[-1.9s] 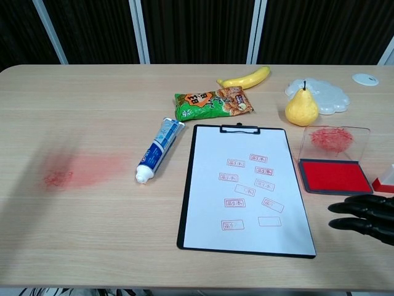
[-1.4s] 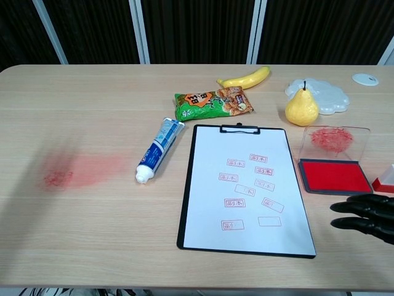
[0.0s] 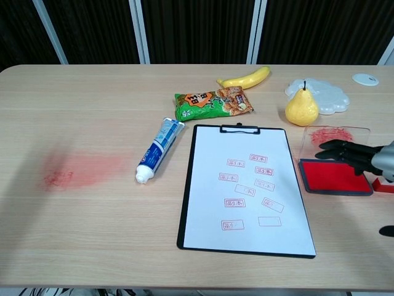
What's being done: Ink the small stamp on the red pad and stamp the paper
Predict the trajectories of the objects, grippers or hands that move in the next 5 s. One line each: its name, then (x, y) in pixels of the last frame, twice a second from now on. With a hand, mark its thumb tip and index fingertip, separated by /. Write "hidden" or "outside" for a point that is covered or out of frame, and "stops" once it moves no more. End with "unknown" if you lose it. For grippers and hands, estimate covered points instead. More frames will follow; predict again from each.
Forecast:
small white and red stamp: (388, 180) (388, 180) (388, 180) (388, 180) (388, 180) (388, 180) (388, 180) (388, 180) (377, 173) (351, 163) (328, 164)
grey robot hand with black fingers: (381, 231)/(316, 155) (368, 197)/(329, 142) (364, 179)/(344, 146) (372, 178)/(359, 156) (382, 180)/(371, 164) (386, 180)/(379, 168) (389, 181)/(384, 171) (389, 180)/(384, 171) (376, 174)/(371, 164) (349, 164)/(344, 155) (327, 166)/(322, 157)

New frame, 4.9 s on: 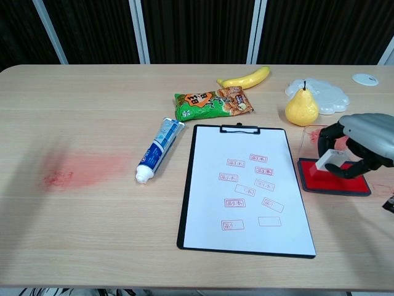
small white and red stamp: (328, 164) (328, 164) (324, 165) (324, 166) (327, 165) (326, 164) (330, 171) (330, 172) (331, 172) (319, 158) (278, 147)
grey robot hand with black fingers: (327, 166)/(322, 157) (325, 165)/(321, 156) (322, 167)/(318, 158) (322, 168)/(318, 158) (324, 166)/(321, 157) (324, 166)/(319, 157) (328, 174)/(324, 164) (328, 175)/(323, 165) (329, 175)/(324, 165) (316, 160)/(312, 151) (275, 150)/(270, 139)

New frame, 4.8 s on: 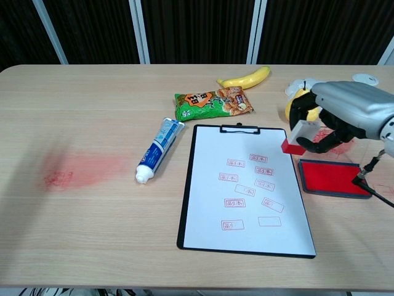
small white and red stamp: (300, 138) (243, 161) (213, 175) (212, 178) (213, 181) (214, 184) stops
grey robot hand with black fingers: (299, 140)/(294, 129) (240, 164)/(236, 154) (210, 178)/(206, 167) (209, 181)/(204, 171) (210, 184)/(205, 174) (211, 188)/(206, 177) stops

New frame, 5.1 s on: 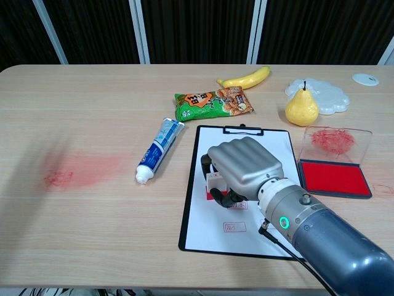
small white and red stamp: (217, 186) (217, 164) (273, 123) (366, 134) (384, 159) (388, 173) (390, 179) (391, 183) stops
grey robot hand with black fingers: (212, 191)/(208, 180) (213, 168)/(209, 158) (270, 128)/(265, 117) (363, 138)/(358, 127) (382, 162)/(379, 152) (390, 173)/(387, 163) (393, 179)/(392, 169) (393, 183)/(393, 173) outside outside outside

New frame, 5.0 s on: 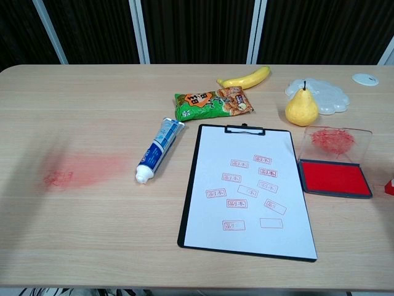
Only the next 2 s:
grey robot hand with black fingers: outside (393, 186)/(393, 174) (393, 185)/(389, 158) (393, 176)/(390, 135) outside

